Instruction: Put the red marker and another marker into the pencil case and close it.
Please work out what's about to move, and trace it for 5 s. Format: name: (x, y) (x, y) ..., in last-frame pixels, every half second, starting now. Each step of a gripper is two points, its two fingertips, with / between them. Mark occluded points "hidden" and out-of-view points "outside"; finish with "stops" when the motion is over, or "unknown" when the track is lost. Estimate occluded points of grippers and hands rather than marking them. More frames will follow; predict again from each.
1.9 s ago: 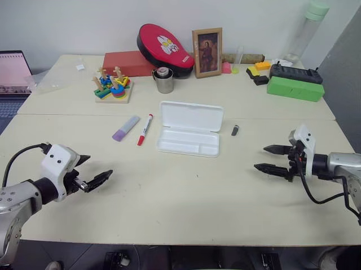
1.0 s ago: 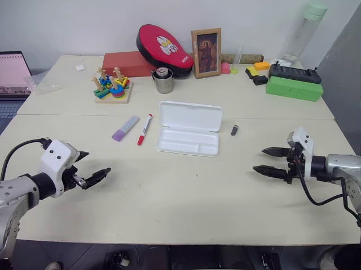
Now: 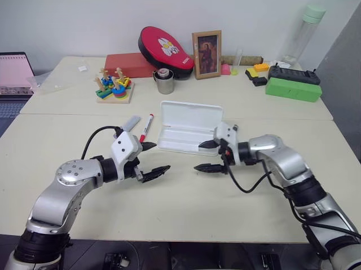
white plastic pencil case: (190, 129) (190, 129) (190, 129) (188, 129) (180, 164) stops
left gripper: (157, 145)/(170, 166) (160, 136)/(175, 157) (162, 128)/(178, 148) (161, 126)/(178, 146) (149, 144)/(165, 165) (151, 141)/(166, 163) (125, 109)/(148, 125) (115, 113)/(138, 120) (131, 125)/(151, 131) (139, 132)/(152, 136) (143, 133)/(149, 135)
right gripper: (198, 146)/(193, 168) (197, 149)/(194, 165) (196, 151)/(194, 161) (196, 152)/(194, 156) (197, 186)/(196, 190) (193, 182)/(193, 193) (192, 142)/(192, 172) (205, 105)/(195, 125) (201, 99)/(191, 121) (199, 96)/(189, 119) (200, 95)/(189, 118)

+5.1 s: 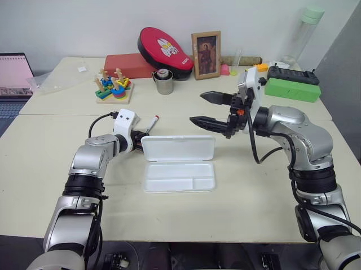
red and white marker: (148, 130) (142, 52) (172, 165) (181, 167) (180, 172) (180, 169) stops
purple highlighter marker: (126, 128) (126, 128) (126, 128) (126, 128) (126, 128) (126, 128) (126, 128) (126, 129) (132, 124) (159, 99) (167, 176)
left gripper: (144, 133)/(149, 135) (137, 65)/(143, 67) (164, 163)/(166, 170) (174, 164)/(175, 172) (175, 161)/(175, 178) (120, 113)/(138, 125) (101, 114)/(123, 122) (112, 130)/(129, 136) (122, 129)/(131, 134) (142, 105)/(150, 115) (155, 170)/(155, 183)
right gripper: (200, 95)/(190, 118) (215, 79)/(206, 105) (226, 100)/(221, 129) (223, 110)/(217, 138) (223, 111)/(217, 140) (207, 92)/(198, 121) (197, 85)/(188, 114) (196, 85)/(186, 114) (200, 87)/(192, 117) (222, 94)/(219, 128) (218, 135)/(216, 166)

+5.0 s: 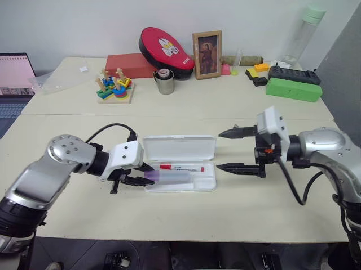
purple highlighter marker: (167, 176) (171, 181) stops
small black USB drive: (234, 130) (234, 130) (234, 130) (234, 130) (233, 130) (235, 120) (227, 141) (207, 176) (204, 180) stops
left gripper: (155, 170)/(155, 183) (160, 175)/(160, 187) (168, 163)/(169, 189) (185, 98)/(202, 118) (187, 97)/(205, 118) (186, 100)/(204, 122) (171, 133)/(179, 161) (173, 147)/(178, 177) (174, 145)/(179, 176) (169, 134)/(179, 163) (118, 123)/(140, 141)
right gripper: (218, 135)/(216, 166) (214, 141)/(212, 172) (217, 133)/(214, 162) (233, 124)/(221, 129) (233, 127)/(223, 130) (236, 116)/(230, 119) (225, 137)/(222, 143) (205, 171)/(204, 179) (199, 170)/(198, 182) (195, 147)/(195, 175) (187, 101)/(183, 109)

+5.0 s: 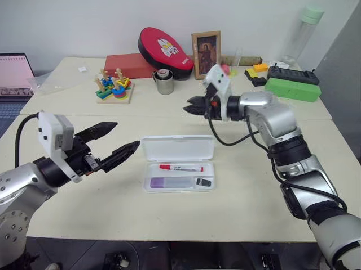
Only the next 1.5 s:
white plastic pencil case: (178, 164) (177, 169) (178, 172) (180, 175)
left gripper: (118, 123)/(140, 141) (118, 124)/(139, 145) (123, 126)/(143, 146) (128, 128)/(146, 147)
right gripper: (187, 101)/(183, 109) (189, 141)/(187, 145) (190, 146)/(188, 150) (190, 150)/(189, 155)

